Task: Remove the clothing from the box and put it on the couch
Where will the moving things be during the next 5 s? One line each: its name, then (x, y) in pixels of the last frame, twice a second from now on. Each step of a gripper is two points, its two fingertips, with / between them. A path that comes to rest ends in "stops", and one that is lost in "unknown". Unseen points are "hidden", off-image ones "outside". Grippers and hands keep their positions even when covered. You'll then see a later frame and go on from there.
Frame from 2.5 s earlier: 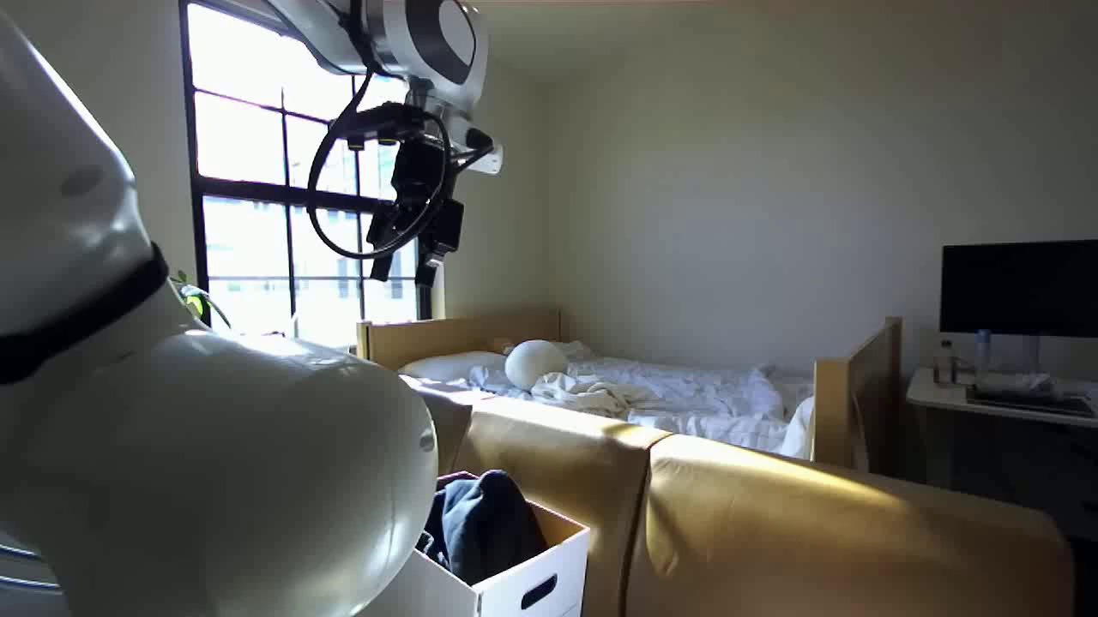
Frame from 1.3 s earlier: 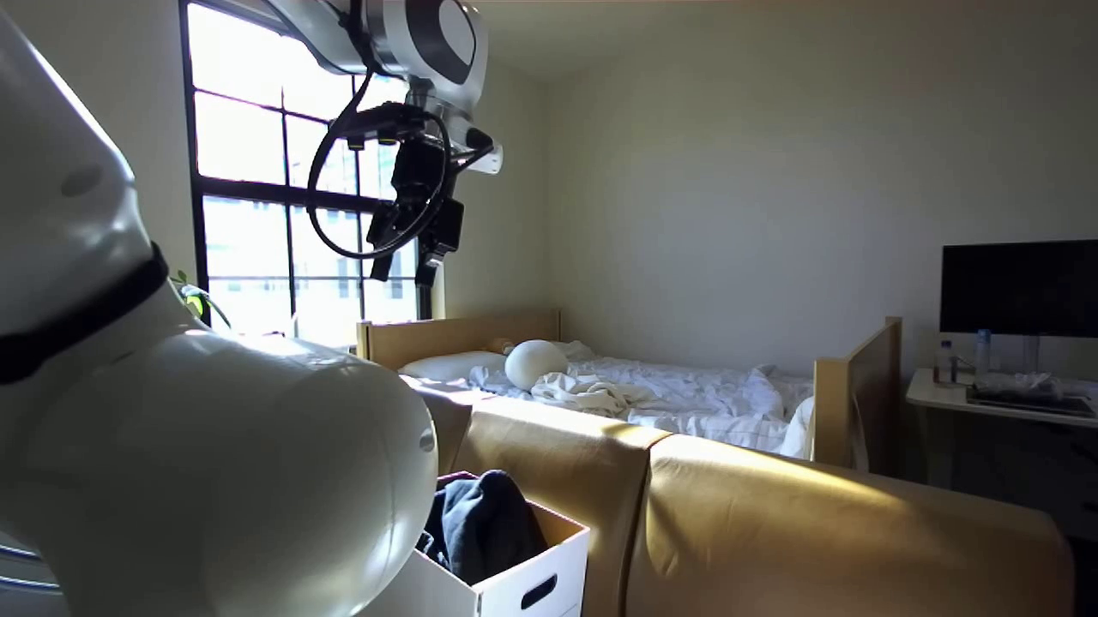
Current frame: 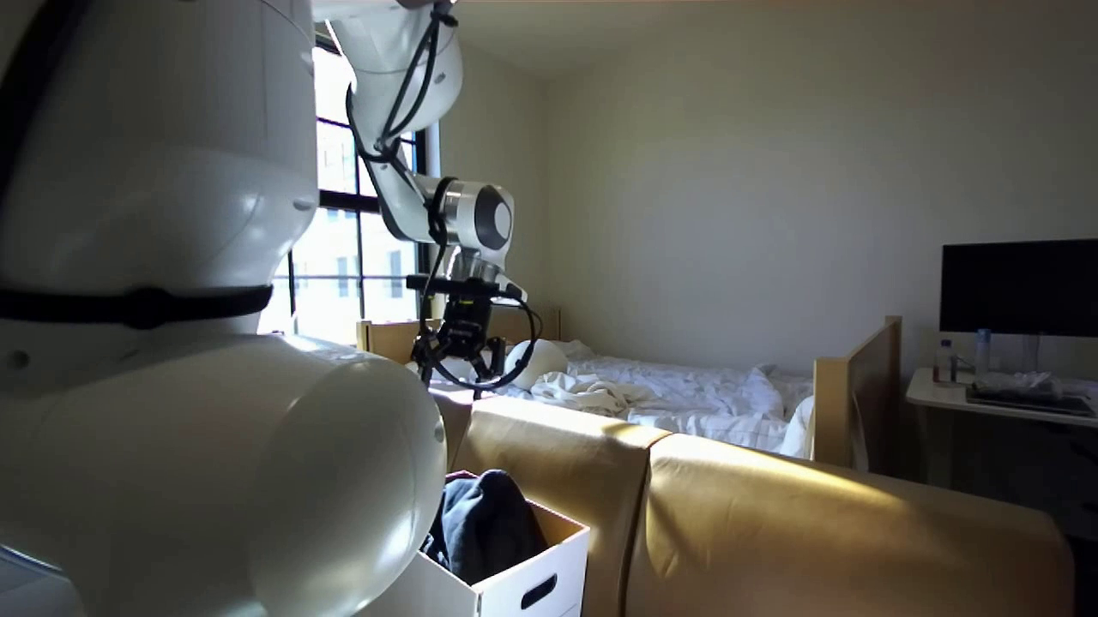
gripper: (475, 402)/(426, 393) (446, 434)/(407, 435) (448, 433)/(409, 434) (458, 456)/(418, 455) (489, 482)/(451, 478) (476, 498)/(440, 493) (482, 497)/(445, 495) (502, 518)/(464, 521) (474, 521)/(453, 517) (454, 514)/(450, 512) (424, 526)/(420, 524)

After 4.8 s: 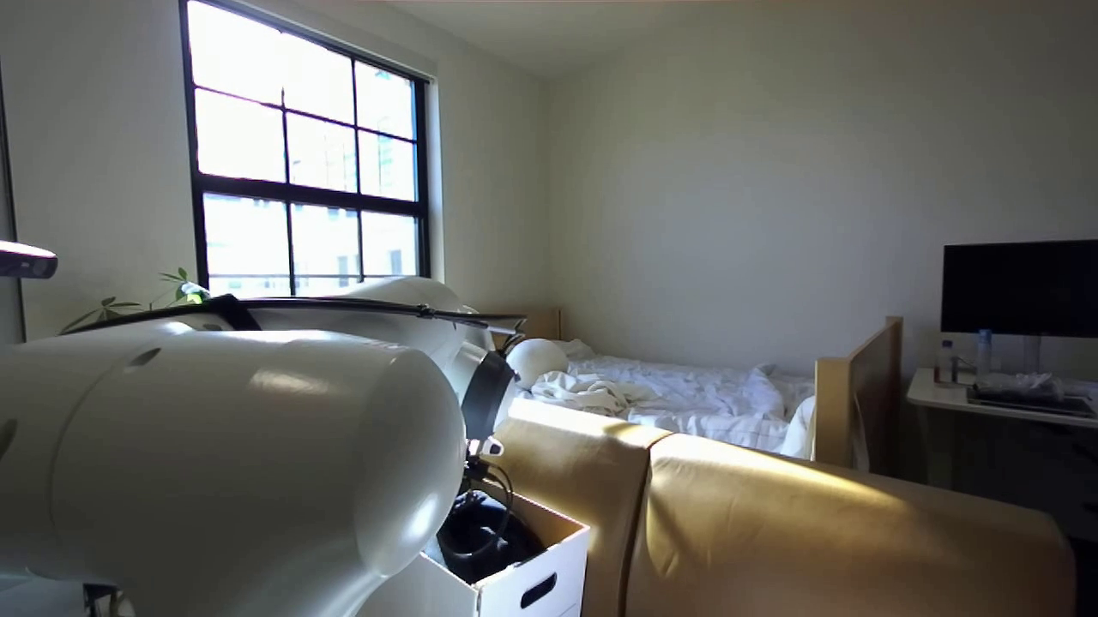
gripper: (441, 528)/(436, 526) (422, 495)/(417, 493) (435, 454)/(430, 453) (414, 407)/(409, 406) (391, 358)/(385, 359) (422, 415)/(396, 420) (450, 454)/(415, 463) (465, 487)/(430, 491) (454, 525)/(419, 527) (438, 539)/(420, 538) (423, 516)/(419, 515)

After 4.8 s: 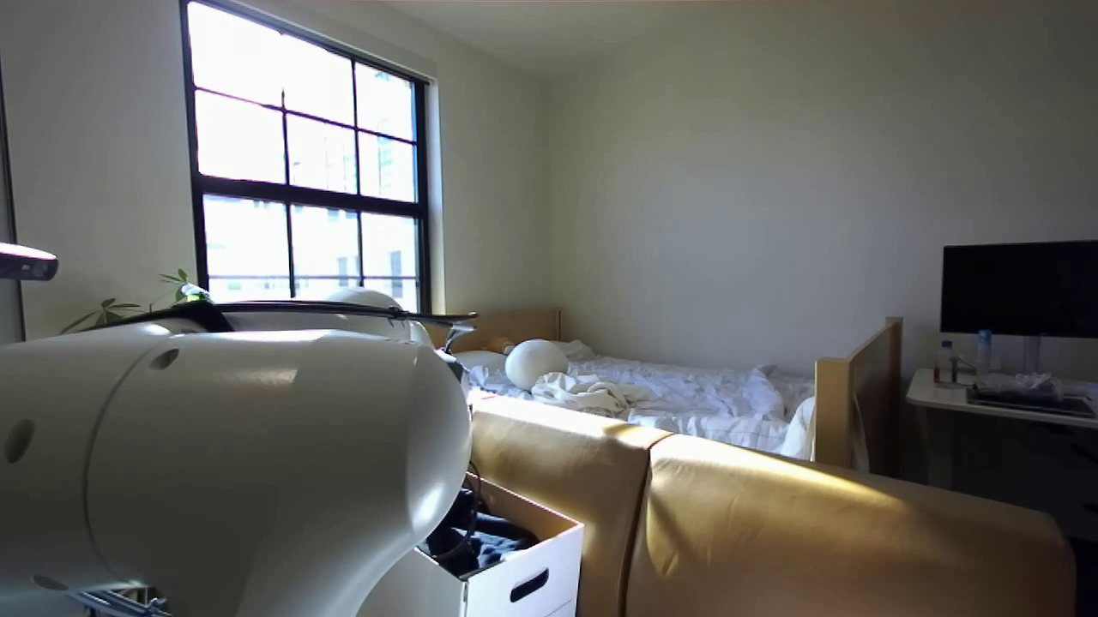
dark navy sweatshirt: (467, 550) (463, 544) (463, 531) (464, 498) (464, 443) (500, 403) (549, 370) (595, 339) (587, 327) (676, 381) (719, 418)
gripper: (429, 527)/(423, 526) (412, 491)/(408, 491) (420, 470)/(416, 469) (443, 415)/(438, 415) (451, 338)/(447, 338) (505, 258)/(501, 260) (578, 181)/(574, 184) (587, 171)/(582, 175) (618, 164)/(614, 169) (702, 171)/(697, 176) (700, 256)/(695, 258)

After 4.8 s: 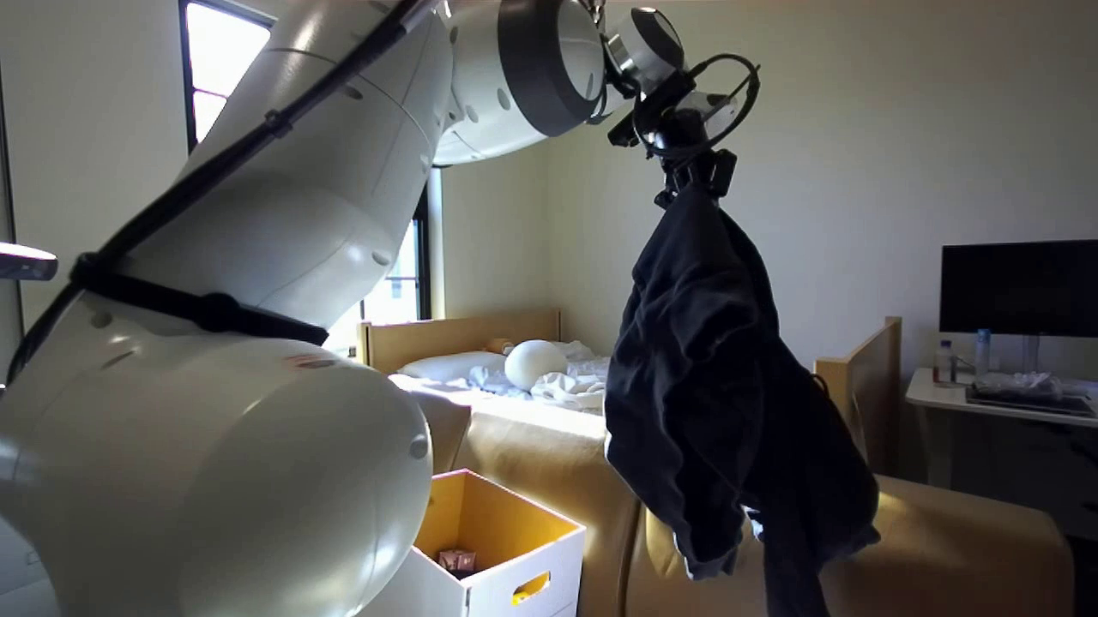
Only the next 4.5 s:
dark navy sweatshirt: (729, 413) (703, 424) (678, 436) (702, 476) (707, 490) (692, 525) (665, 561) (663, 588) (630, 608) (587, 612)
gripper: (714, 226)/(708, 230) (689, 270)/(683, 272) (682, 266)/(677, 269) (728, 319)/(723, 321) (730, 331)/(725, 332) (714, 399)/(709, 399) (690, 466)/(685, 466) (703, 514)/(693, 513) (693, 423)/(665, 426) (632, 317)/(605, 324)

